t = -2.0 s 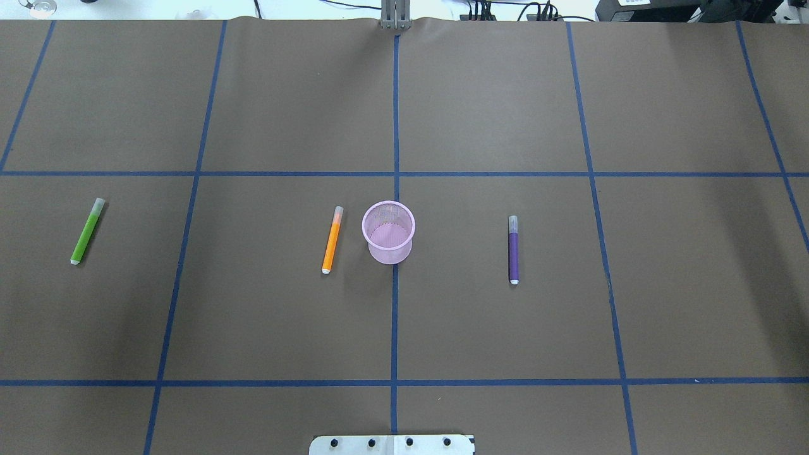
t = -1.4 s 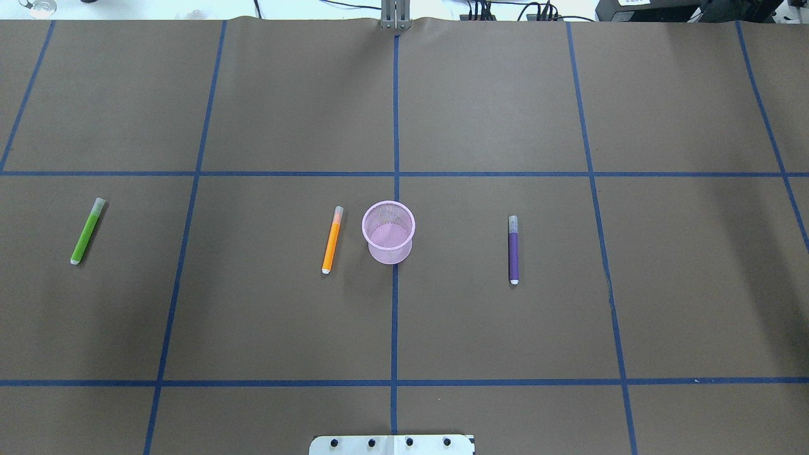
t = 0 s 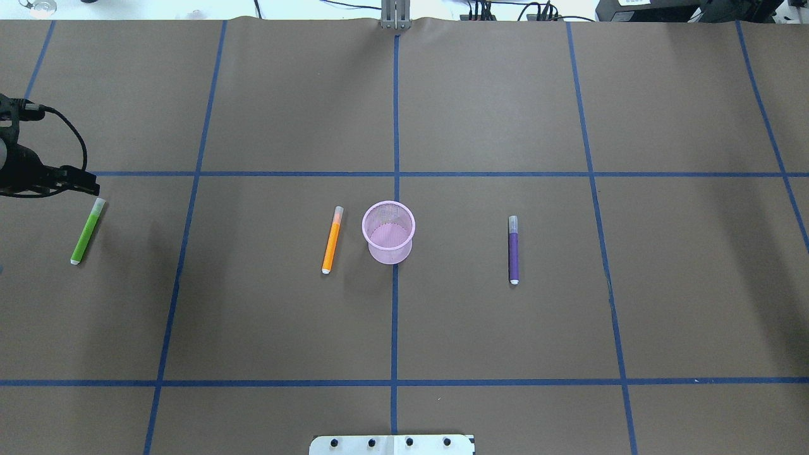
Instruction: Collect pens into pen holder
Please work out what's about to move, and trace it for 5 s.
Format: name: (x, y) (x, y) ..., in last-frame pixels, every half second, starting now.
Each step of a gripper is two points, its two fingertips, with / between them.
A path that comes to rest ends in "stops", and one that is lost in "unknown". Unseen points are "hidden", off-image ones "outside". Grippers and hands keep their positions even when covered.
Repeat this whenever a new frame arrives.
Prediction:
green pen: (87, 231) (87, 231) (87, 231) (87, 231) (87, 231) (89, 230) (100, 208) (128, 154) (174, 104) (228, 95) (277, 102)
robot's left gripper: (52, 190)/(99, 192) (68, 211)/(112, 213) (74, 220)/(114, 223) (78, 223)/(110, 225) (82, 224)/(108, 226) (93, 224)/(101, 224) (103, 205)/(111, 206) (130, 144)/(138, 145) (172, 81)/(181, 80) (244, 86)/(253, 85) (274, 90)/(283, 89)

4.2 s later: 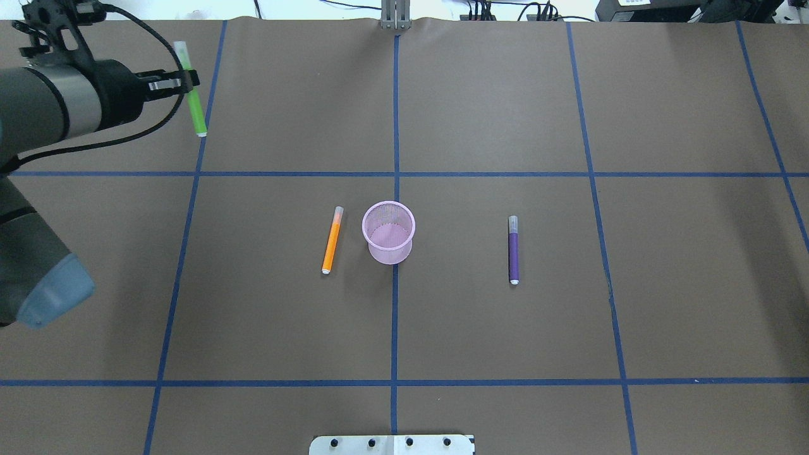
green pen: (191, 88) (251, 98) (280, 102) (286, 102) (288, 105) (288, 107) (288, 107) (288, 107) (315, 128) (361, 154) (415, 174)
yellow pen: hidden hidden hidden hidden hidden hidden hidden hidden hidden (801, 178) (787, 153)
robot's left gripper: (204, 77)/(213, 76) (261, 90)/(270, 90) (279, 89)/(288, 89) (283, 90)/(292, 90) (285, 93)/(293, 93) (285, 95)/(294, 94) (285, 95)/(294, 95) (288, 97)/(297, 97) (327, 123)/(336, 123) (378, 151)/(387, 153) (424, 166)/(433, 169)
robot's right gripper: outside outside outside outside outside outside outside outside (807, 194)/outside (783, 153)/(791, 152) (773, 143)/(780, 142)

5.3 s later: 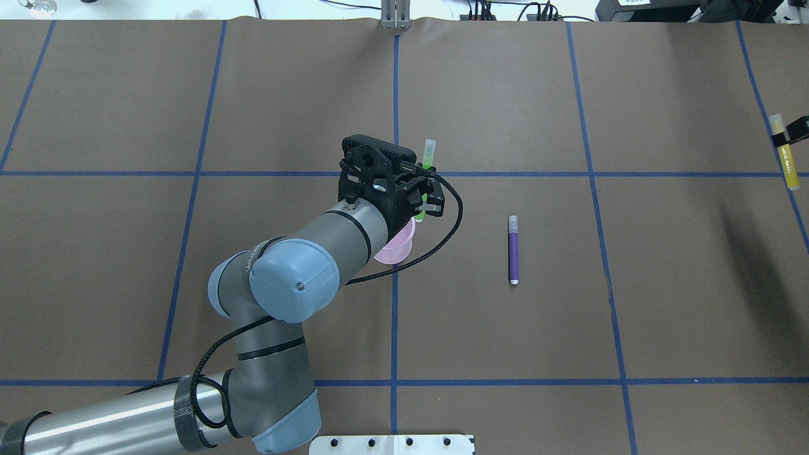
green pen: (425, 181) (405, 194) (400, 199) (395, 207) (391, 223) stops
yellow pen: (785, 152) (783, 148) (781, 147) (781, 146) (769, 124) (741, 74) (697, 50) (646, 60) (622, 72) (617, 76) (614, 76)
robot's left gripper: (418, 174)/(427, 177) (406, 181)/(414, 185) (401, 188)/(409, 192) (395, 189)/(407, 194) (362, 179)/(408, 199) (318, 153)/(365, 165) (281, 159)/(329, 165) (300, 181)/(345, 186) (314, 199)/(352, 204) (321, 208)/(349, 212) (324, 214)/(349, 217)
robot's right gripper: (772, 141)/(779, 139) (770, 139)/(777, 137) (770, 138)/(777, 137) (768, 136)/(775, 135) (755, 113)/(762, 112) (731, 60)/(738, 58) (693, 35)/(699, 33) (631, 50)/(638, 48) (615, 61)/(621, 59) (610, 64)/(616, 62) (607, 63)/(613, 61)

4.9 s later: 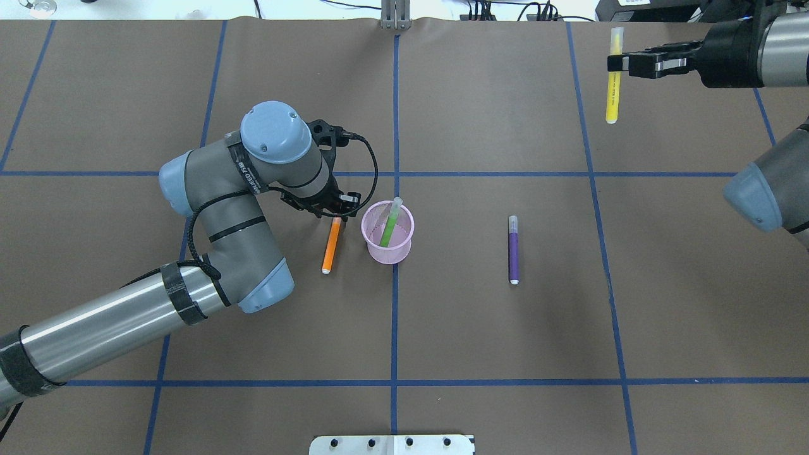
orange pen: (332, 240) (332, 240) (332, 240) (331, 239) (297, 192) (273, 124) (266, 72) (263, 65) (282, 87) (310, 116) (338, 146)
yellow pen: (614, 76) (613, 75) (613, 73) (613, 73) (573, 70) (493, 95) (411, 154) (380, 190) (378, 204) (382, 212) (387, 220)
robot's left gripper: (324, 213)/(349, 217) (326, 218)/(348, 221) (331, 222)/(347, 224) (333, 213)/(341, 214) (287, 154)/(295, 154) (266, 78)/(275, 78) (256, 39)/(266, 39) (253, 39)/(263, 39) (249, 31)/(258, 30) (265, 53)/(274, 52) (322, 120)/(330, 120)
robot's right gripper: (607, 63)/(614, 61) (606, 63)/(612, 61) (606, 62)/(612, 60) (604, 61)/(610, 59) (551, 55)/(557, 53) (453, 98)/(461, 96) (382, 161)/(391, 157) (362, 183)/(371, 179) (360, 193)/(395, 181) (436, 179)/(487, 173) (480, 192)/(530, 191)

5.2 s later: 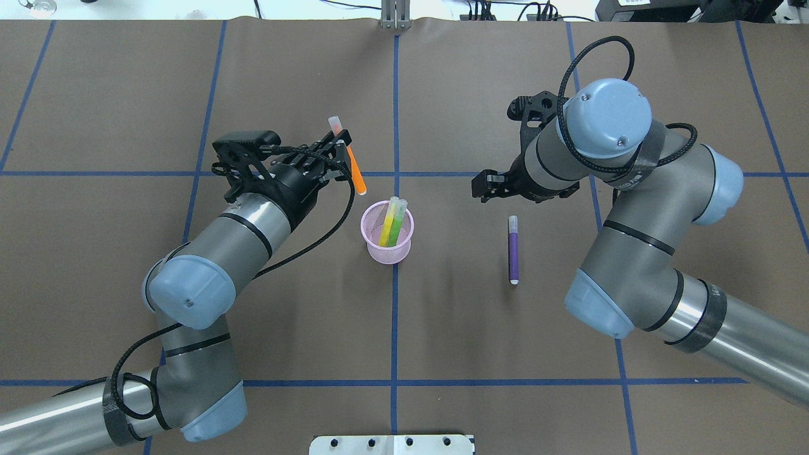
orange pen: (348, 155) (382, 169) (386, 177) (384, 184) (380, 190) (379, 193) (381, 201) (383, 213) (384, 221) stops
robot's left gripper: (339, 131)/(347, 131) (378, 146)/(387, 146) (383, 153)/(391, 154) (382, 162)/(391, 163) (378, 167)/(386, 169) (378, 170)/(386, 171) (378, 177)/(386, 178) (377, 173)/(407, 179) (371, 170)/(418, 179) stops
robot's right gripper: (483, 197)/(532, 197) (490, 205)/(538, 210) (491, 208)/(538, 215) (488, 212)/(535, 221) (489, 214)/(535, 223) (489, 218)/(534, 226) (488, 221)/(533, 229) (491, 222)/(533, 230) (496, 227)/(529, 233) (498, 234)/(523, 239) (503, 236)/(517, 239)

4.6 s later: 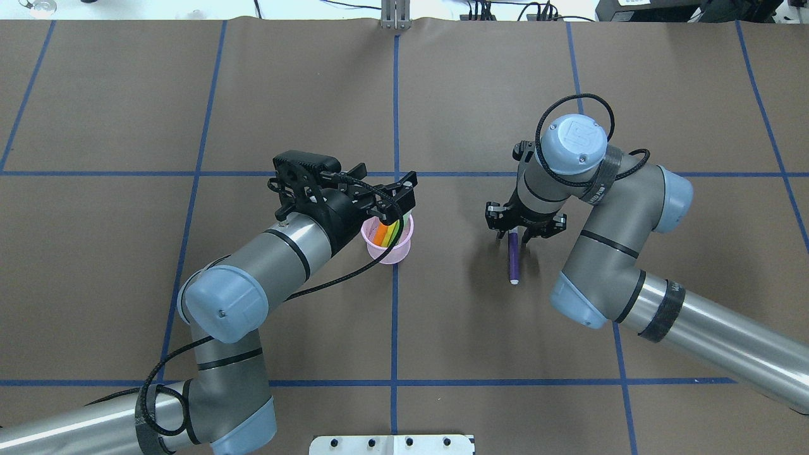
purple pen: (513, 250) (506, 233) (500, 216) (468, 202) (430, 189) (398, 183) (386, 195) (384, 204) (380, 214) (376, 223) (374, 225)
robot's left gripper: (369, 166)/(416, 175) (368, 165)/(415, 173) (347, 139)/(393, 146) (265, 115)/(309, 119) (203, 121)/(248, 124) (185, 123)/(229, 128) (181, 126)/(225, 131) (180, 129)/(224, 134) (180, 131)/(223, 136) (179, 130)/(223, 135) (141, 113)/(187, 118)
robot's right gripper: (499, 235)/(523, 239) (505, 237)/(513, 238) (495, 212)/(503, 214) (475, 148)/(484, 150) (418, 133)/(428, 133) (388, 172)/(397, 169) (376, 179)/(385, 176) (371, 190)/(379, 187) (373, 202)/(382, 199) (355, 204)/(386, 193) (373, 189)/(427, 180)

